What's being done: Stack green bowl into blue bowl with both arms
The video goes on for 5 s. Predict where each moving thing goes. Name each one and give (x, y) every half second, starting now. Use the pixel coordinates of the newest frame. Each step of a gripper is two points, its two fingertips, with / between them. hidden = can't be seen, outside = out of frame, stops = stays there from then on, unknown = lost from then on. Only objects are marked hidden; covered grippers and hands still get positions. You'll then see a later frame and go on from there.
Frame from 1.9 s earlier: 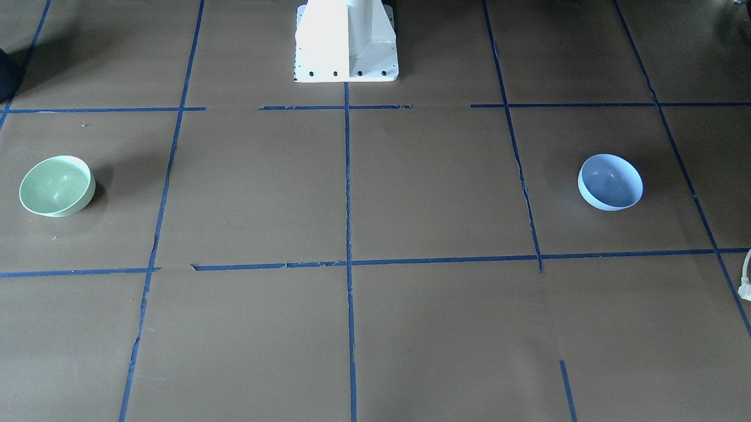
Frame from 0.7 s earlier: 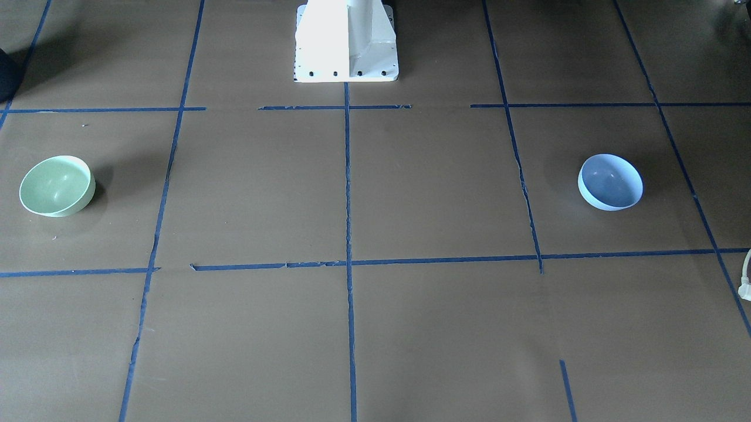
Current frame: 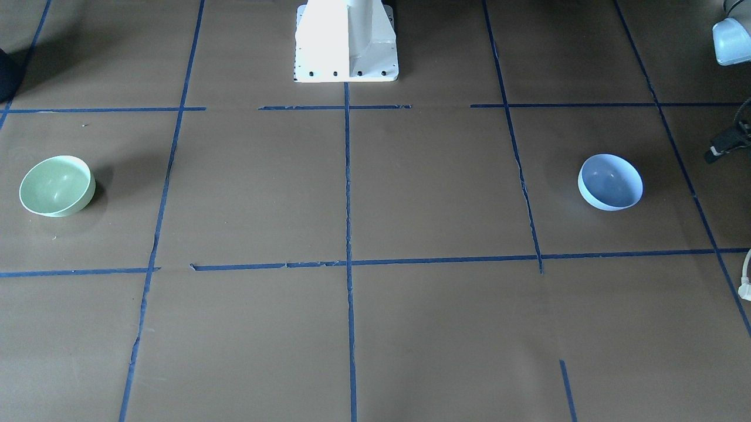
blue bowl: (610, 183) (610, 183) (597, 183) (555, 182) (514, 181) (463, 180) (403, 178) (346, 176) stops
robot's left gripper: (743, 157)/(704, 160) (671, 167)/(638, 171) (644, 177)/(617, 181) (621, 177)/(620, 177) (576, 176)/(574, 176) (433, 167)/(432, 167) (375, 164)/(373, 164) (376, 167)/(369, 169) (404, 163)/(368, 171) (458, 142)/(418, 149) (485, 133)/(442, 139)
robot's right gripper: outside outside outside outside outside outside outside outside outside outside (20, 172)/outside

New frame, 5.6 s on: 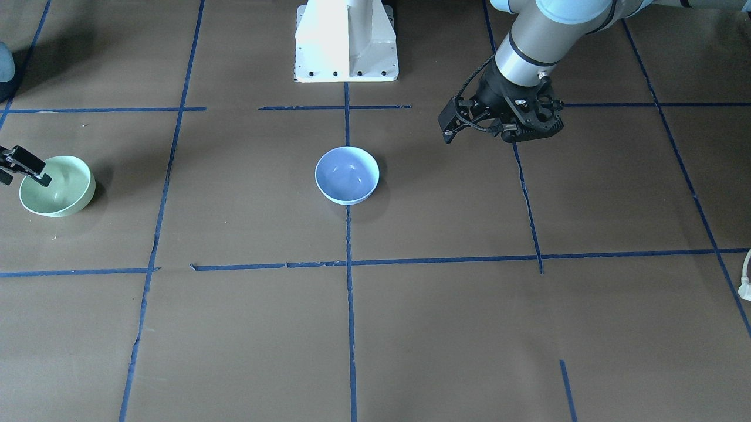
green bowl: (58, 186) (63, 185) (73, 184) (165, 175) (257, 166) (349, 157) (351, 159) (350, 166) stops
robot's left gripper: (488, 134)/(446, 140) (492, 135)/(450, 142) (493, 137)/(451, 143) (501, 138)/(460, 146) (518, 135)/(477, 144) (545, 144)/(505, 156) (590, 149)/(547, 159) (623, 149)/(579, 159) (654, 147)/(608, 154) (739, 143)/(688, 143) outside
robot's right gripper: (47, 182)/(12, 181) (46, 188)/(28, 187) (51, 186)/(50, 186) (139, 194)/(137, 194) (263, 182)/(261, 182) (324, 164)/(322, 164) (326, 164)/(324, 164) (328, 169)/(312, 171) (302, 182)/(265, 184) (231, 179)/(185, 183) (82, 184)/(30, 195)

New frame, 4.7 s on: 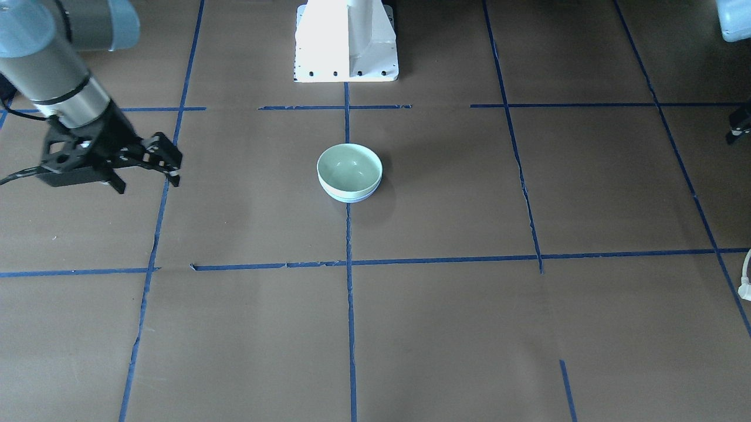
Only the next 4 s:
robot's left gripper: outside/(729, 142) outside outside outside stops
robot's right gripper: (172, 182)/(122, 189) (21, 179)/outside outside outside outside outside stops

